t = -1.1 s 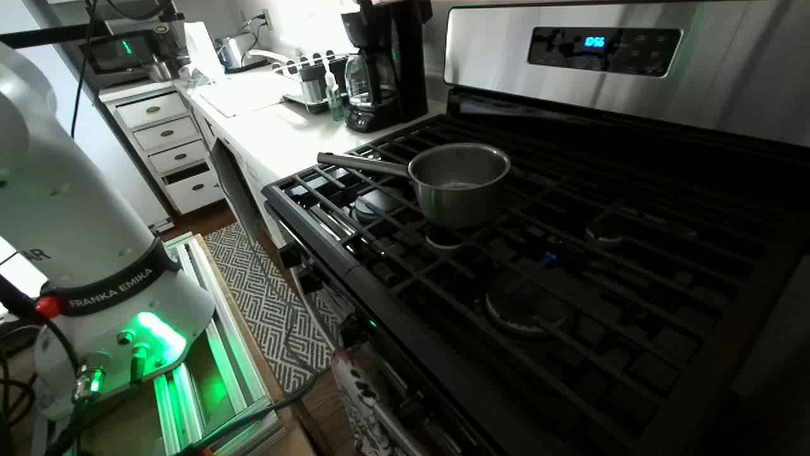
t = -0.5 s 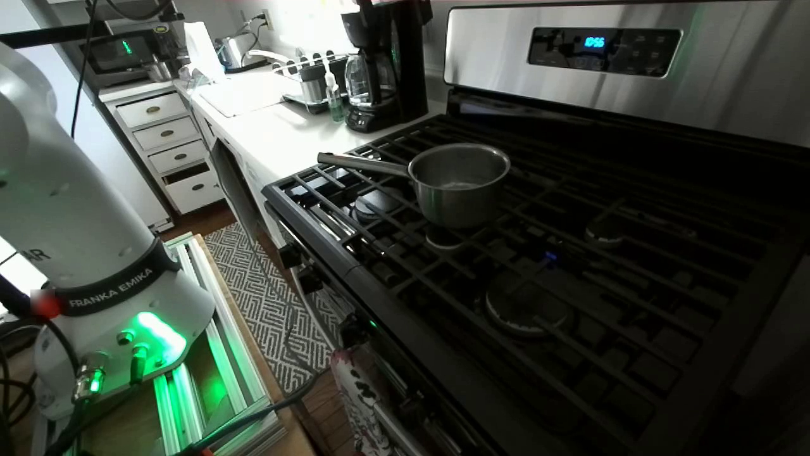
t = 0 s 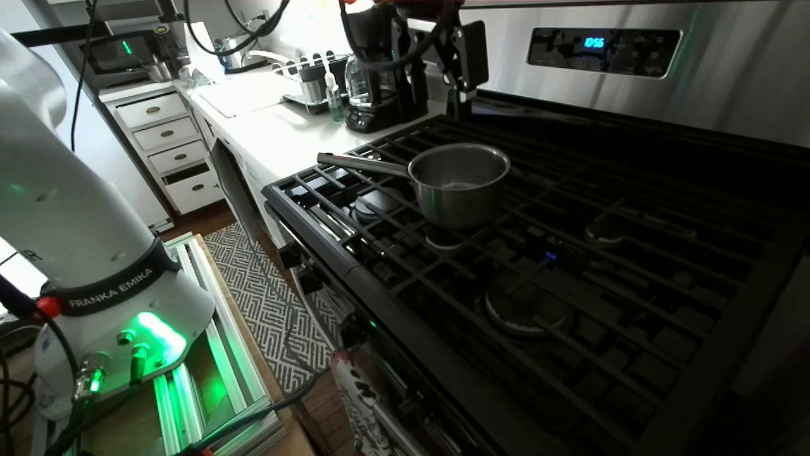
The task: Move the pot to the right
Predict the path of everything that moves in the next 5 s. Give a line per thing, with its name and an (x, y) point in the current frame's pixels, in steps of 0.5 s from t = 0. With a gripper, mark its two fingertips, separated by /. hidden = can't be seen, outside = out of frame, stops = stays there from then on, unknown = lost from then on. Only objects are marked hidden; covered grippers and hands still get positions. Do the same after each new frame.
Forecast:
steel saucepan with long handle: (449, 182) (449, 182) (449, 182) (450, 183) (455, 187) (468, 201) (484, 214) (491, 220) (497, 226) (507, 232) (513, 234)
gripper: (463, 118)/(424, 103) (480, 183)/(453, 156) (472, 214)/(455, 181) (467, 219)/(461, 202) (471, 217)/(470, 214) (479, 237)/(478, 233) (484, 253)/(485, 249) (489, 265)/(491, 261) (490, 267)/(491, 263) (498, 280)/(499, 276) (501, 283)/(502, 278)

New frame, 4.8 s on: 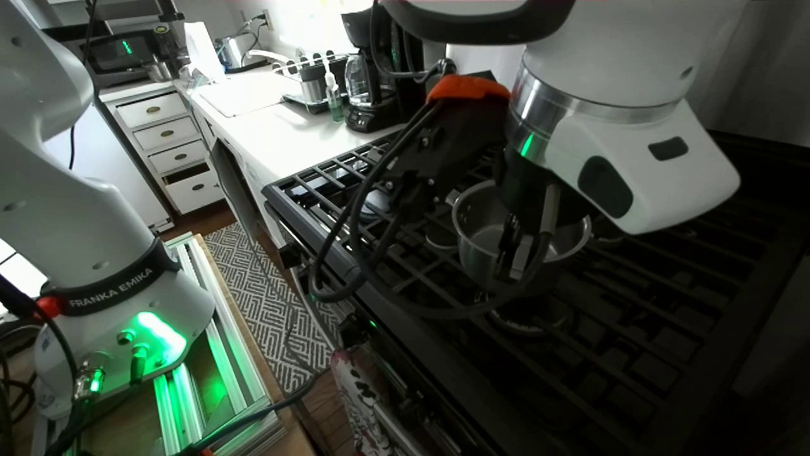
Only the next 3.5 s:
steel saucepan with long handle: (509, 231) (518, 239) (524, 248) (520, 249) stops
gripper: (500, 283)/(502, 278) (509, 290)/(511, 286) (517, 299)/(518, 294) (512, 299)/(513, 294) (506, 307)/(509, 292) (506, 322)/(517, 272) (548, 272)/(555, 205) (601, 142)/(588, 99)

